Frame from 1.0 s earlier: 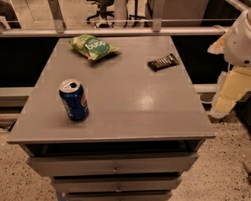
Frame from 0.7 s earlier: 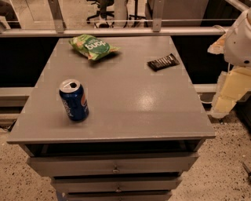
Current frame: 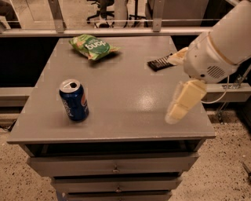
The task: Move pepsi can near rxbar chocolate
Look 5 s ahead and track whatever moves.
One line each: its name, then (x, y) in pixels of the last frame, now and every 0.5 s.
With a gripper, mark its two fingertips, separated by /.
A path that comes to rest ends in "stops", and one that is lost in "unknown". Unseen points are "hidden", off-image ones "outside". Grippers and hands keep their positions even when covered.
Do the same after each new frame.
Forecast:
blue pepsi can: (74, 100) (74, 100) (74, 100) (74, 100) (74, 100) (78, 97) (96, 86) (111, 77) (126, 67) (149, 60) (164, 56)
robot gripper with yellow fingers: (169, 120)/(169, 60) (129, 124)/(132, 67) (98, 126)/(104, 72) (76, 127)/(83, 77) (60, 124)/(69, 80) (63, 111)/(69, 84) (82, 96)/(87, 72) (97, 86)/(102, 63) (112, 77)/(118, 54) (135, 68)/(141, 48) (150, 61)/(156, 46)

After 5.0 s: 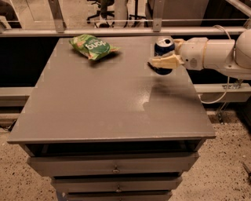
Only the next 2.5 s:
blue pepsi can: (164, 56) (171, 57) (177, 60) stops
robot gripper with yellow fingers: (150, 61)/(156, 46) (158, 62)/(163, 48) (164, 64)/(170, 51) (163, 64)/(170, 51) (169, 67)/(181, 48) (178, 72)/(198, 43)

